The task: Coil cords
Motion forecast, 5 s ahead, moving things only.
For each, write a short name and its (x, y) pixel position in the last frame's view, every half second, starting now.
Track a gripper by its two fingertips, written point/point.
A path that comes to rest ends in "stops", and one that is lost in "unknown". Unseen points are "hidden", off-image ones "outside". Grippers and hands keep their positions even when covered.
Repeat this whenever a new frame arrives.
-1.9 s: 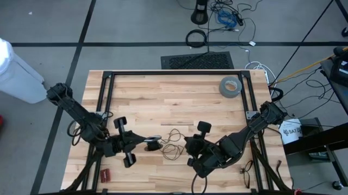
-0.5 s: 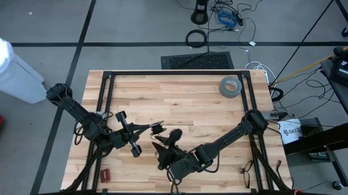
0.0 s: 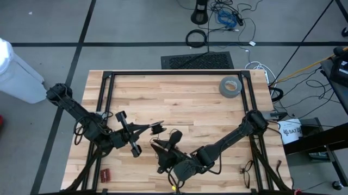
black wire spool: (157, 128) (157, 128) (157, 128) (158, 131) (159, 133) (160, 135) (161, 134) (161, 134) (153, 137) (149, 139) (148, 138)
robot's left gripper: (150, 127)/(150, 127) (150, 127)/(150, 127) (150, 127)/(150, 127) (150, 130)/(150, 130) (151, 131)/(151, 131) (152, 133)/(152, 133) (153, 133)/(153, 133) (153, 133)/(153, 133) (145, 135)/(145, 135) (140, 137)/(140, 137) (140, 136)/(140, 136)
robot's right gripper: (152, 142)/(153, 139) (151, 142)/(151, 141) (150, 144)/(152, 139) (150, 144)/(151, 140) (150, 144)/(150, 144) (156, 147)/(156, 147) (165, 158)/(165, 158) (175, 152)/(175, 152) (173, 147)/(173, 147) (172, 144)/(172, 144) (175, 139)/(175, 138)

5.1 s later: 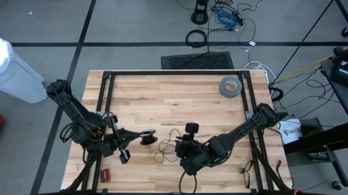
robot's right gripper: (176, 140)/(176, 137) (164, 145)/(164, 141) (162, 138)/(163, 134) (183, 139)/(184, 135) (211, 151)/(211, 147) (216, 138)/(217, 134) (202, 154)/(202, 150) (180, 151)/(180, 147) (165, 148)/(164, 144) (152, 147)/(152, 140) (151, 146)/(151, 138)

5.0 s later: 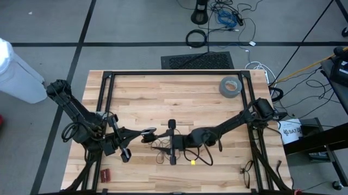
black wire spool: (149, 135) (149, 135) (151, 133) (152, 130) (152, 128) (152, 127) (146, 133) (142, 141) (144, 140) (145, 138) (149, 134)
robot's left gripper: (141, 134)/(141, 134) (141, 134)/(141, 134) (144, 130)/(144, 130) (145, 128)/(145, 128) (145, 127)/(145, 127) (144, 127)/(144, 127) (138, 132)/(138, 132) (134, 140)/(134, 140) (135, 140)/(135, 140) (138, 137)/(138, 137) (141, 132)/(141, 132)
robot's right gripper: (151, 146)/(151, 138) (151, 139)/(151, 138) (149, 143)/(149, 142) (148, 153)/(148, 153) (150, 157)/(150, 157) (159, 148)/(159, 148) (168, 140)/(168, 140) (169, 131)/(169, 131) (162, 131)/(162, 131) (153, 140)/(153, 140) (148, 148)/(148, 148)

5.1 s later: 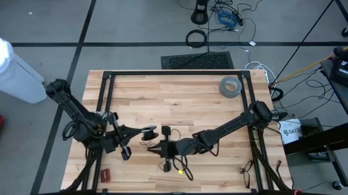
black wire spool: (150, 133) (152, 124) (152, 123) (152, 122) (145, 129) (137, 141) (136, 143) (136, 139) (139, 135) (140, 134) (141, 131)
thin black cord: (164, 147) (164, 147) (166, 148) (169, 150) (169, 149) (171, 150) (172, 145) (172, 143) (170, 144) stops
robot's left gripper: (142, 131)/(142, 131) (145, 122)/(145, 122) (147, 118)/(147, 118) (145, 122)/(145, 122) (138, 129)/(138, 129) (129, 140)/(129, 140) (127, 141)/(127, 141) (128, 135)/(129, 135) (133, 136)/(133, 136) stops
robot's right gripper: (147, 150)/(147, 150) (147, 159)/(147, 159) (152, 175)/(152, 175) (169, 165)/(169, 165) (175, 151)/(175, 151) (175, 136)/(175, 136) (175, 125)/(175, 125) (178, 124)/(178, 124) (173, 136)/(174, 134) (172, 139)/(172, 137) (170, 140)/(171, 137)

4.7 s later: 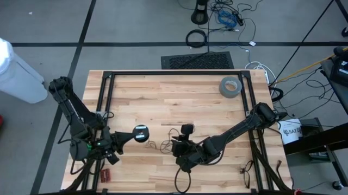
black wire spool: (141, 133) (142, 129) (143, 126) (143, 128) (144, 131) (144, 135) (144, 139) (145, 140) (145, 139) (146, 139) (150, 138)
robot's left gripper: (135, 135)/(135, 135) (135, 134)/(135, 134) (135, 127)/(135, 127) (136, 128)/(136, 128) (136, 131)/(136, 131) (136, 135)/(136, 135) (137, 136)/(137, 136) (138, 136)/(138, 136) (138, 137)/(138, 137) (138, 137)/(138, 137) (142, 135)/(142, 135)
robot's right gripper: (172, 139)/(172, 137) (162, 142)/(162, 140) (161, 146)/(161, 143) (198, 111)/(199, 108) (216, 116)/(216, 112) (188, 146)/(188, 143) (168, 150)/(169, 146) (152, 151)/(152, 142) (151, 149)/(151, 140) (150, 140)/(150, 140) (140, 142)/(140, 142)

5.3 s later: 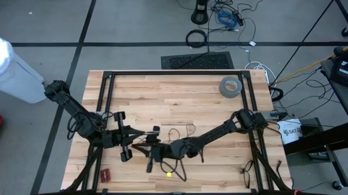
black wire spool: (152, 138) (151, 135) (153, 134) (154, 132) (152, 141) (148, 142) (152, 134) (159, 126) (161, 125) (161, 126) (156, 130)
thin black cord: (170, 142) (170, 141) (171, 142) (173, 142) (176, 144) (175, 144) (173, 144) (172, 144) (173, 143) (173, 142) (177, 142)
robot's left gripper: (145, 133)/(145, 133) (146, 130)/(146, 130) (147, 130)/(147, 130) (148, 129)/(148, 129) (146, 137)/(146, 137) (141, 138)/(141, 138) (146, 129)/(146, 129) (154, 122)/(154, 122) (155, 121)/(155, 121) (155, 122)/(155, 122) (149, 127)/(149, 127)
robot's right gripper: (132, 145)/(132, 145) (138, 151)/(138, 151) (141, 159)/(141, 159) (155, 152)/(155, 152) (176, 142)/(176, 142) (174, 145)/(174, 145) (154, 153)/(154, 153) (146, 159)/(146, 159) (148, 164)/(148, 164) (166, 158)/(166, 158) (189, 141)/(189, 141)

